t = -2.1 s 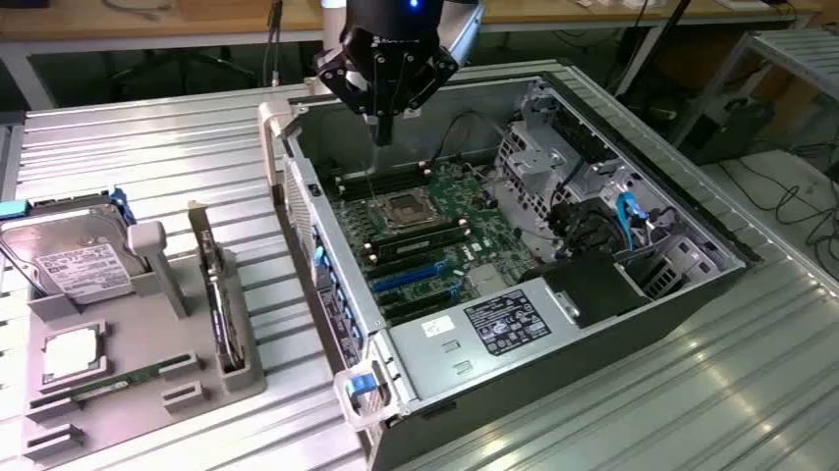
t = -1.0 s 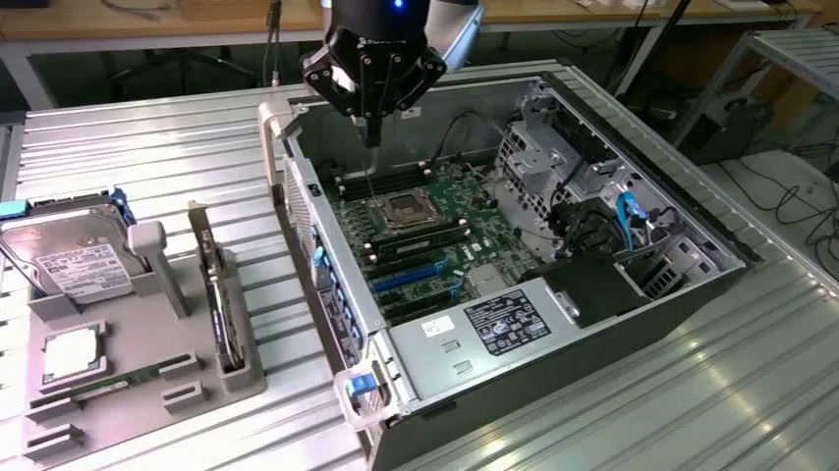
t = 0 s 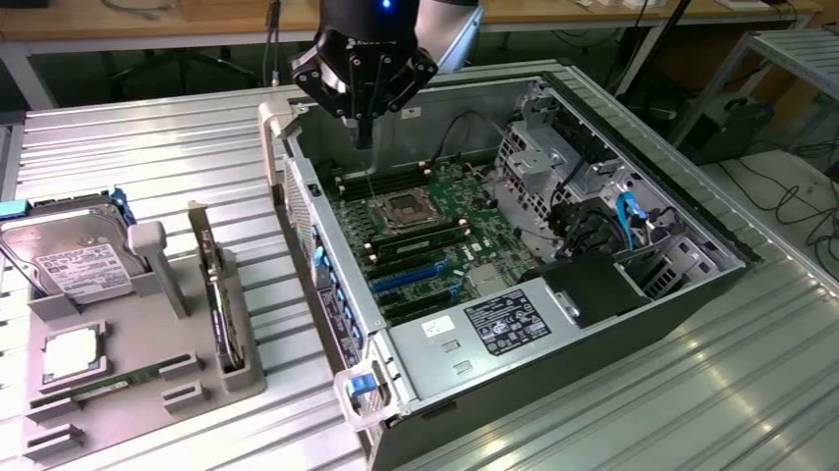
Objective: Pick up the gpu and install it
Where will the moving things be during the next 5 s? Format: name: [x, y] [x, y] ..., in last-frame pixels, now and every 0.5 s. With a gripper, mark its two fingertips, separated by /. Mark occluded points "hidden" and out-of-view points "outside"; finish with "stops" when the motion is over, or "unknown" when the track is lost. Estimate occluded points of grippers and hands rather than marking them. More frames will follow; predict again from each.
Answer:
gripper: [362, 142]/[361, 142] [358, 142]/[358, 142] [355, 143]/[355, 143] [353, 143]/[352, 143] [351, 144]/[350, 144] [347, 144]/[346, 144] [342, 146]/[342, 146] [339, 148]/[338, 148] [335, 150]/[335, 150] [332, 151]/[331, 151] [328, 152]/[327, 152]

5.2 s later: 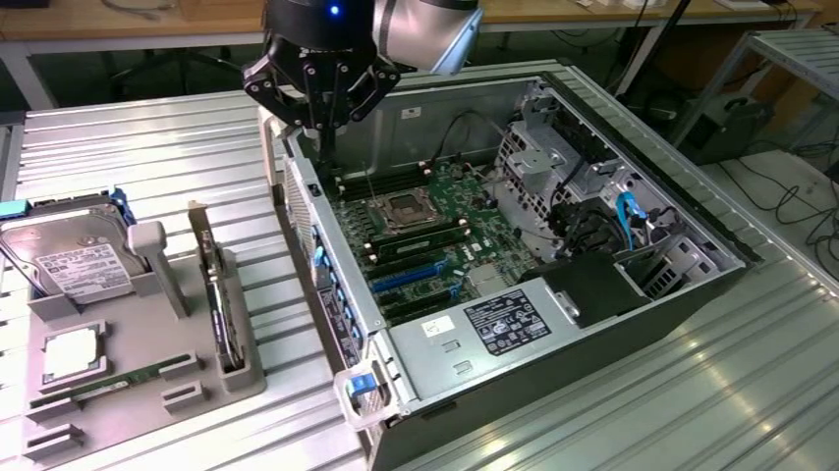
gripper: [326, 152]/[325, 152] [321, 153]/[320, 154] [314, 155]/[313, 155] [307, 156]/[307, 156] [301, 157]/[301, 158] [291, 160]/[291, 160] [282, 164]/[281, 164] [267, 168]/[267, 168] [260, 170]/[259, 170] [248, 172]/[248, 172] [236, 175]/[235, 175]

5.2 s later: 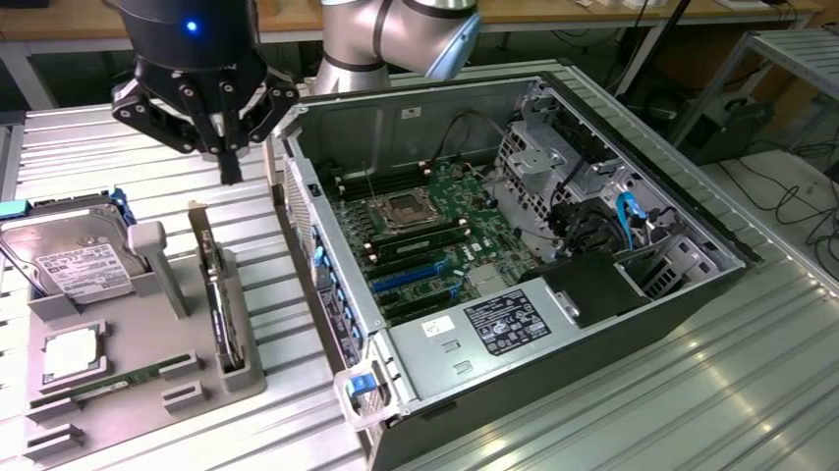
gripper: [231, 176]/[230, 176] [217, 181]/[216, 181] [203, 186]/[202, 186] [192, 192]/[191, 192] [181, 197]/[180, 197] [170, 200]/[169, 201] [169, 201]/[168, 201] [169, 201]/[168, 201] [169, 201]/[168, 201] [177, 199]/[160, 203] [197, 193]/[138, 205]

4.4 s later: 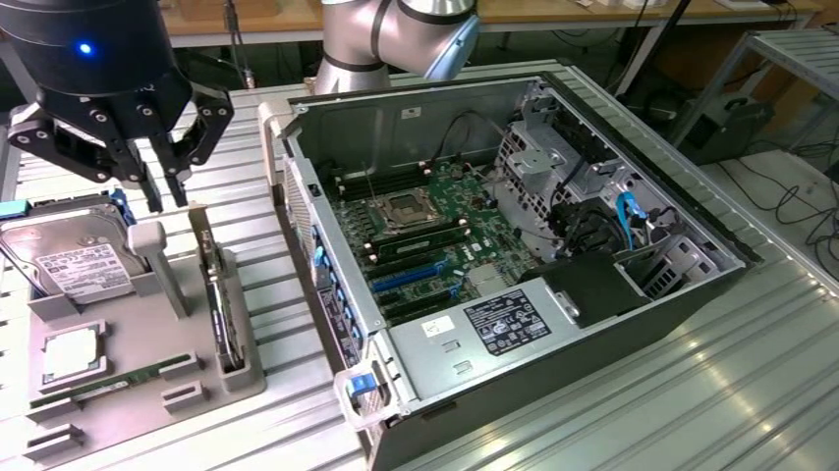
gripper: [174, 200]/[164, 202] [196, 193]/[139, 205] [209, 197]/[128, 214] [212, 206]/[131, 224] [213, 211]/[134, 229] [215, 216]/[136, 235] [216, 220]/[138, 239] [217, 225]/[140, 244] [219, 230]/[142, 249] [221, 236]/[145, 256] [222, 243]/[149, 262]

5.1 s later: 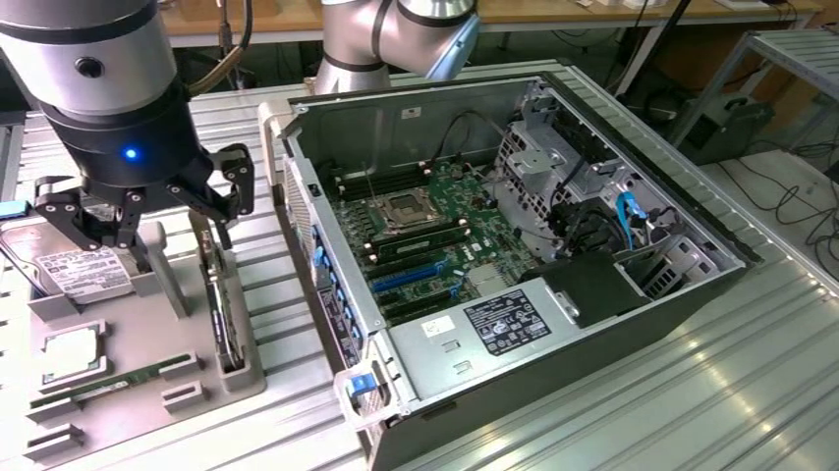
gripper: [223, 243]/[149, 262] [224, 250]/[152, 269] [228, 257]/[158, 275] [231, 262]/[162, 281] [234, 270]/[166, 289] [236, 276]/[169, 295] [238, 281]/[173, 300] [241, 286]/[176, 303] [242, 292]/[178, 309] [243, 296]/[181, 315] [244, 300]/[183, 319]

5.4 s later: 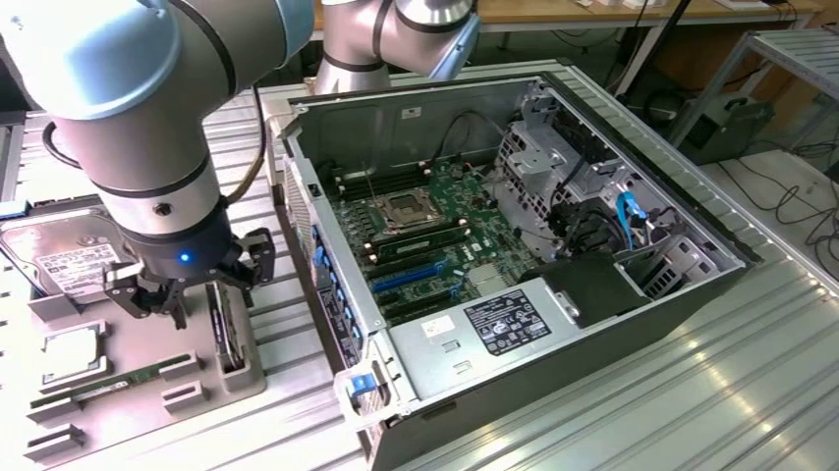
gripper: [246, 303]/[185, 322] [246, 306]/[187, 325] [241, 309]/[194, 324] [241, 310]/[197, 324] [239, 311]/[201, 323] [235, 313]/[206, 322] [229, 315]/[212, 321] stops

